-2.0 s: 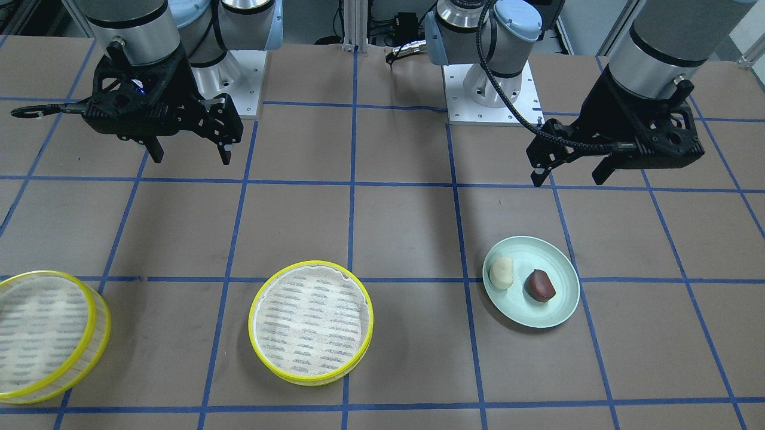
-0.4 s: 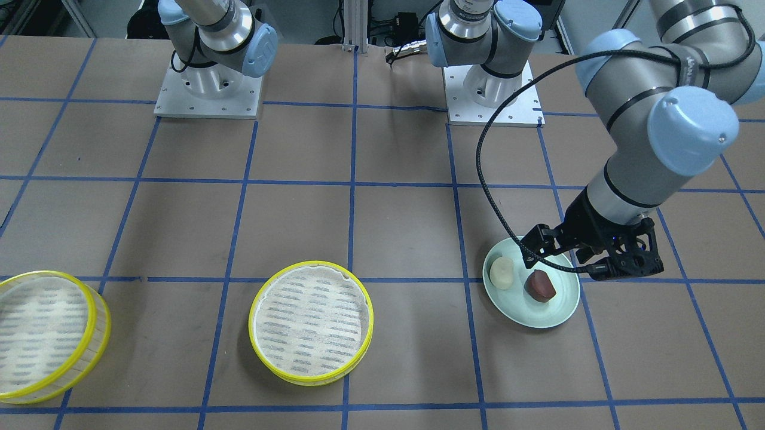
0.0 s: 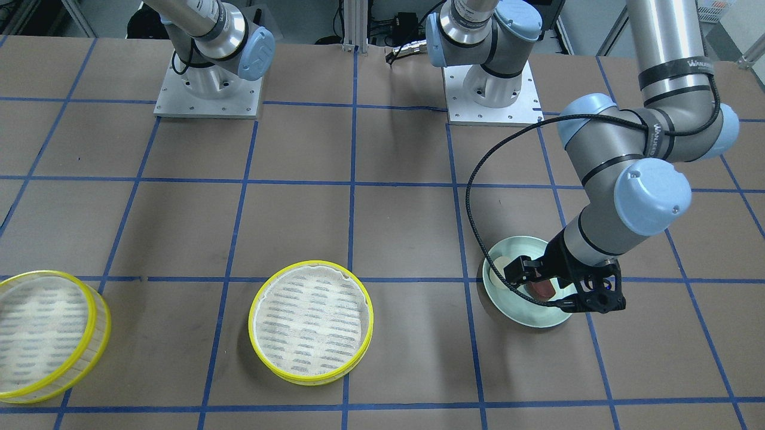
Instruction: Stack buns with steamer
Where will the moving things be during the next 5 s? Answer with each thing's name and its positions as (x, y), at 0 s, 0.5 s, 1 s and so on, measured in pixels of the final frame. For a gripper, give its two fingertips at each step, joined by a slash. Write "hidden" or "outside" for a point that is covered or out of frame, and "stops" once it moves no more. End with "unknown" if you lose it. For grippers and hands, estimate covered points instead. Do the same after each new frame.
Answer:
white bun: (502, 272) (502, 272) (502, 272) (502, 272) (502, 272) (502, 272) (502, 272) (502, 272) (502, 272) (491, 277) (459, 289)
yellow-rimmed steamer tray: (39, 337) (40, 335) (40, 333) (41, 331) (41, 324) (41, 316) (44, 309) (68, 306) stops
robot's left gripper: (557, 283)/(512, 285) (537, 278)/(497, 276) (529, 274)/(493, 273) (522, 275)/(489, 275) (518, 282)/(497, 281) (519, 290)/(519, 290) (531, 294)/(531, 294) (525, 280)/(502, 281) (524, 273)/(489, 275) (507, 275)/(500, 275) (513, 279)/(510, 279)

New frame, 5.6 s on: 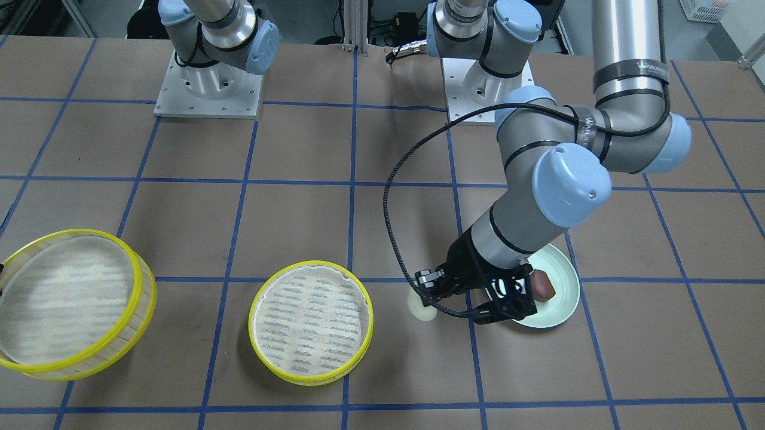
white bun: (421, 305) (379, 309) (357, 316) (353, 321) hidden hidden hidden hidden hidden hidden hidden
brown bun: (540, 285) (540, 285) (540, 285) (540, 285) (540, 285) (540, 285) (540, 285) (544, 289) (551, 295) (558, 300) (539, 304)
yellow-rimmed steamer tray: (73, 303) (73, 303) (73, 303) (74, 303) (121, 303) (195, 305) (268, 307) (301, 309) (305, 309) stops
robot's left gripper: (425, 301)/(423, 302) (361, 320)/(360, 320) (358, 317)/(349, 319) (369, 307)/(328, 317) (444, 319)/(399, 327) (571, 300)/(526, 310) (587, 282)/(546, 291) (555, 286)/(519, 295) (539, 292)/(526, 295) (551, 302)/(544, 304) (538, 306)/(533, 308)
robot's right gripper: outside outside outside outside (31, 291)/(25, 290) (177, 283)/(172, 282) (239, 284)/(235, 282) (245, 286)/(241, 285) (247, 287)/(243, 285) (252, 287)/(248, 285) (258, 285)/(254, 284)

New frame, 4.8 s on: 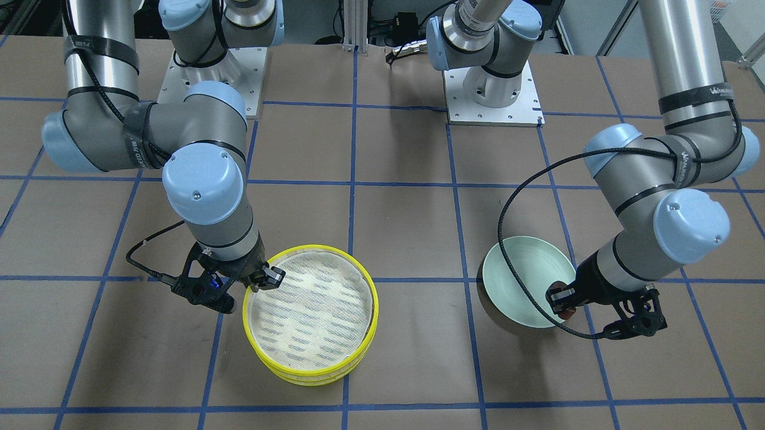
brown bun: (562, 303) (515, 306) (476, 307) (451, 308) (426, 309) (394, 304) (363, 299) (349, 312) (336, 323) (326, 324) (315, 325)
robot's left gripper: (558, 307)/(551, 308) (509, 303)/(504, 304) (477, 317)/(472, 318) (455, 319)/(450, 321) (426, 318)/(421, 319) (386, 311)/(381, 312) (363, 305)/(358, 306) (366, 313)/(345, 320) (362, 305)/(322, 320) (415, 305)/(367, 314) (537, 263)/(485, 269)
robot's right gripper: (257, 286)/(253, 284) (258, 286)/(254, 284) (256, 286)/(252, 284) (255, 285)/(251, 284) (253, 286)/(250, 284) (255, 286)/(247, 283) (259, 289)/(229, 278) (210, 260)/(158, 244) (194, 195)/(137, 183) (222, 172)/(163, 163) (228, 169)/(166, 162)

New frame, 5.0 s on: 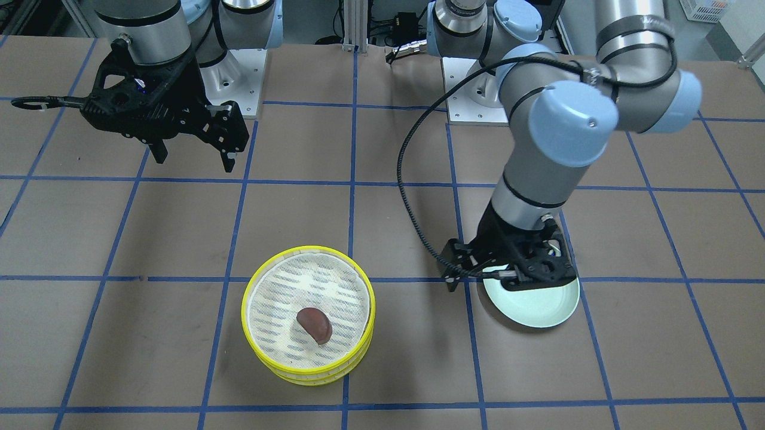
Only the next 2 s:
robot's left gripper: (541, 259)/(490, 266) (589, 209)/(538, 219) (589, 190)/(537, 199) (577, 189)/(525, 197) (575, 189)/(524, 197)
robot's right gripper: (228, 169)/(165, 162) (214, 172)/(150, 166) stops

